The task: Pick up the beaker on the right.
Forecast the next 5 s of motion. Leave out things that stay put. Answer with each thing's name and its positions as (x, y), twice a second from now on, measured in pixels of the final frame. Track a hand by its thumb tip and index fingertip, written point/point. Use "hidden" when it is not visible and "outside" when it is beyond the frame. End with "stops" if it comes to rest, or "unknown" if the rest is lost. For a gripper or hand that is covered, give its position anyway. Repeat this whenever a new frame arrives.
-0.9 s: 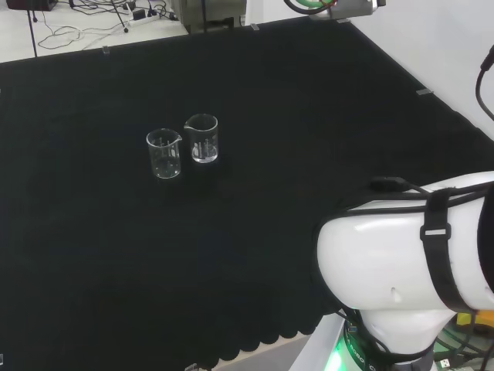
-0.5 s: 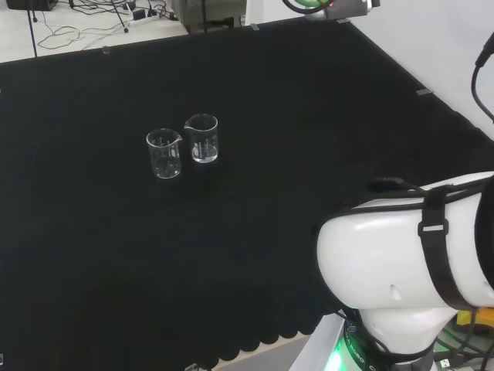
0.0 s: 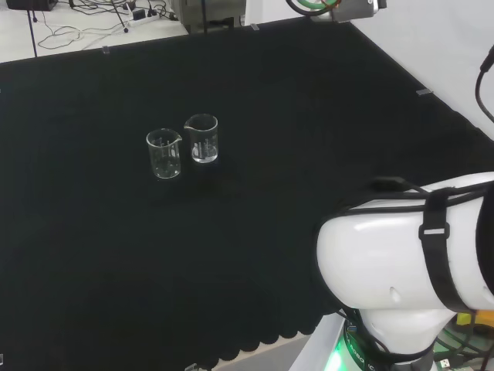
black and white robot hand: outside outside outside (239, 26)/(240, 0) (235, 50)/(236, 22) (231, 75)/(233, 44) (227, 97)/(229, 64) (224, 108)/(225, 79) (221, 118)/(219, 90) (218, 127)/(215, 99) (214, 133)/(211, 104)

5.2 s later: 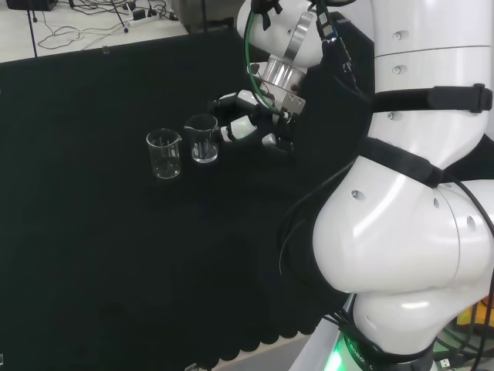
clear glass beaker with liquid: (203, 138) (203, 138) (203, 138) (203, 138) (203, 138) (203, 138) (203, 139) (200, 140) (201, 139) (203, 140) (208, 127)
black and white robot hand: (212, 135)/(209, 106) (209, 138)/(205, 106) (206, 139)/(201, 107) (201, 140)/(196, 107) (199, 141)/(194, 109) (197, 144)/(192, 111) (196, 145)/(191, 114) (194, 146)/(189, 116) (194, 150)/(188, 120) (195, 150)/(192, 122) (200, 138)/(197, 109)

